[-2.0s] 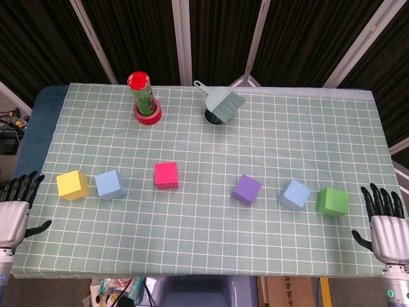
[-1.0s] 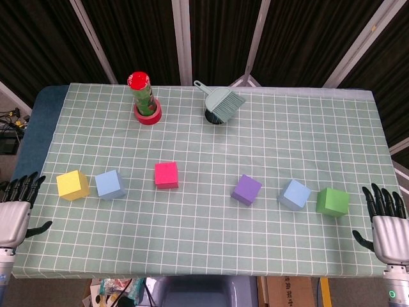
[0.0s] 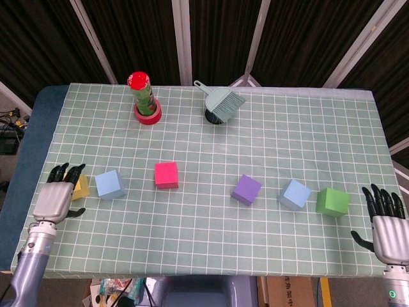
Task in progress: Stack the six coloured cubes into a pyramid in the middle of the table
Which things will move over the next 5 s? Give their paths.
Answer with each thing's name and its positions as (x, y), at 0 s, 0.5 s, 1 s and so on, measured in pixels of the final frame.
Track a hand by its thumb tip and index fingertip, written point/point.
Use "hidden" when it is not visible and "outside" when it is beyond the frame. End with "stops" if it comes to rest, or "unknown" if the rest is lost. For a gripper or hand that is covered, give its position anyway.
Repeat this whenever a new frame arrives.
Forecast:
light blue cube: (111, 185) (111, 185) (111, 185) (116, 182) (130, 175) (142, 173) (151, 177) (150, 179) (155, 178) (162, 173) (159, 171)
red cube: (166, 175) (166, 175) (166, 175) (166, 175) (166, 175) (166, 175) (174, 180) (173, 180) (177, 181) (183, 178) (185, 178)
left robot hand: (85, 209)/(85, 164) (104, 203)/(104, 160) (112, 198)/(112, 157) (116, 193)/(116, 155) (128, 188)/(133, 149) (142, 184)/(148, 146) (149, 188)/(158, 150) (149, 191)/(159, 152) (154, 189)/(163, 151) (161, 184)/(171, 146) (158, 183)/(168, 145)
right robot hand: (351, 232)/(363, 187) (352, 231)/(365, 187) (353, 231)/(367, 187) (353, 232)/(367, 188) (355, 232)/(370, 189) stops

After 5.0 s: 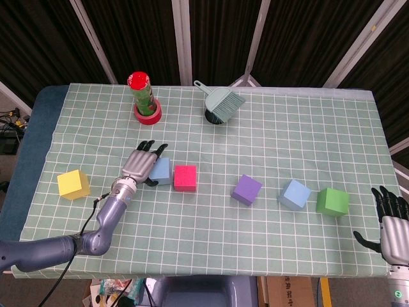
light blue cube: (159, 171) (162, 177) (165, 178) (167, 179) (169, 179) (174, 179) stops
red cube: (185, 178) (185, 178) (187, 179) (188, 180) (191, 180) (195, 180) stops
left robot hand: (158, 182)/(167, 145) (160, 188)/(171, 151) (164, 189)/(176, 152) (165, 190)/(178, 153) (168, 190)/(180, 153) (172, 190)/(184, 153) (174, 190)/(187, 153) (174, 191)/(187, 155) (173, 190)/(186, 152) (158, 186)/(167, 144) (132, 186)/(135, 139)
right robot hand: (354, 232)/(372, 188) (353, 232)/(372, 188) (353, 231)/(373, 187) (353, 231)/(373, 187) (353, 230)/(373, 187) (353, 230)/(373, 187) (353, 230)/(373, 187) (353, 230)/(373, 187) (353, 231)/(372, 187) (349, 231)/(366, 187) (324, 227)/(336, 183)

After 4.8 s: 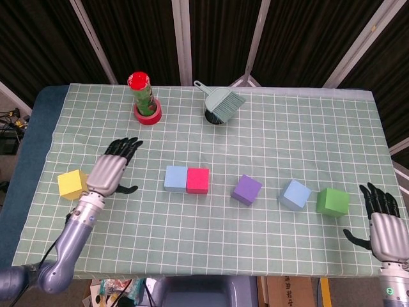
purple cube: (247, 190) (247, 190) (247, 190) (247, 190) (249, 187) (251, 185) (251, 185) (248, 184) (241, 184) (233, 184) (228, 183)
left robot hand: (137, 187)/(142, 141) (123, 184)/(124, 136) (114, 181)/(112, 131) (113, 178)/(109, 128) stops
right robot hand: (344, 230)/(360, 185) (295, 223)/(301, 179) (259, 215)/(260, 172) (248, 206)/(250, 165) (250, 198)/(255, 158) (253, 197)/(259, 158) (251, 196)/(255, 156) (247, 194)/(250, 154) (240, 194)/(243, 153) (231, 193)/(234, 153) (226, 192)/(228, 152)

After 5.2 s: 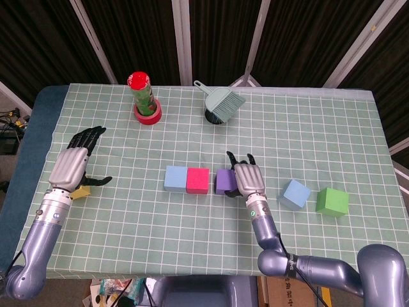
left robot hand: (112, 177)/(106, 128) (112, 177)/(106, 128) (112, 177)/(106, 128) (111, 176)/(105, 127) (111, 176)/(104, 127) (111, 176)/(104, 127) (111, 176)/(104, 127) (111, 177)/(104, 127) (112, 180)/(108, 132) (121, 182)/(124, 137) (135, 176)/(146, 136)
right robot hand: (225, 191)/(227, 152) (223, 191)/(225, 151) (221, 191)/(223, 151) (218, 193)/(221, 153) (217, 193)/(219, 152) (217, 193)/(219, 153) (218, 193)/(220, 154) (222, 196)/(224, 157) (265, 202)/(268, 160) (304, 201)/(314, 158) (315, 201)/(330, 157)

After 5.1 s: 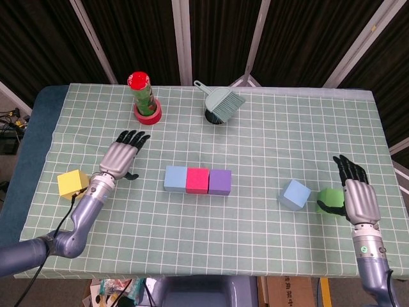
light blue cube: (176, 179) (179, 179) (184, 179) stops
red cube: (197, 181) (201, 181) (206, 181) stops
purple cube: (220, 182) (223, 182) (228, 182) stops
light blue cube: (295, 195) (295, 195) (295, 195) (295, 195) (295, 195) (295, 195) (295, 195) (299, 189) stops
left robot hand: (138, 175)/(150, 136) (159, 179)/(174, 142) (173, 183)/(190, 147) (168, 184)/(183, 146) (142, 183)/(148, 139) (120, 182)/(120, 134) (120, 182)/(118, 132) (121, 183)/(120, 135) (121, 184)/(121, 136) stops
right robot hand: (317, 201)/(333, 157) (318, 199)/(336, 155) (319, 198)/(337, 154) (318, 200)/(335, 156) (313, 204)/(328, 161) (296, 209)/(307, 166) (293, 207)/(304, 168) (304, 199)/(317, 161) (309, 197)/(320, 159) (307, 203)/(313, 163) (304, 201)/(308, 162)

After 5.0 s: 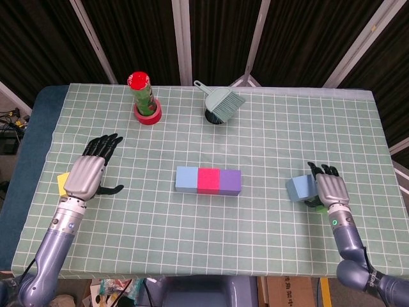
light blue cube: (302, 188) (302, 188) (302, 186) (302, 186) (302, 187) (298, 185) (280, 177) (263, 174) (238, 177) (225, 175) (223, 175)
left robot hand: (123, 186)/(123, 138) (123, 185)/(122, 136) (123, 185)/(121, 137) (124, 187)/(123, 138) (125, 187)/(124, 139) (125, 187)/(124, 139) (125, 187)/(123, 138) (125, 185)/(122, 136) (123, 183)/(118, 132) stops
right robot hand: (304, 201)/(308, 162) (297, 200)/(299, 161) (293, 195)/(296, 157) (298, 196)/(302, 157) (302, 198)/(304, 161) (298, 194)/(302, 159) (281, 188)/(282, 150) (264, 185)/(264, 145) (238, 187)/(243, 147) (226, 185)/(230, 146) (224, 185)/(226, 146)

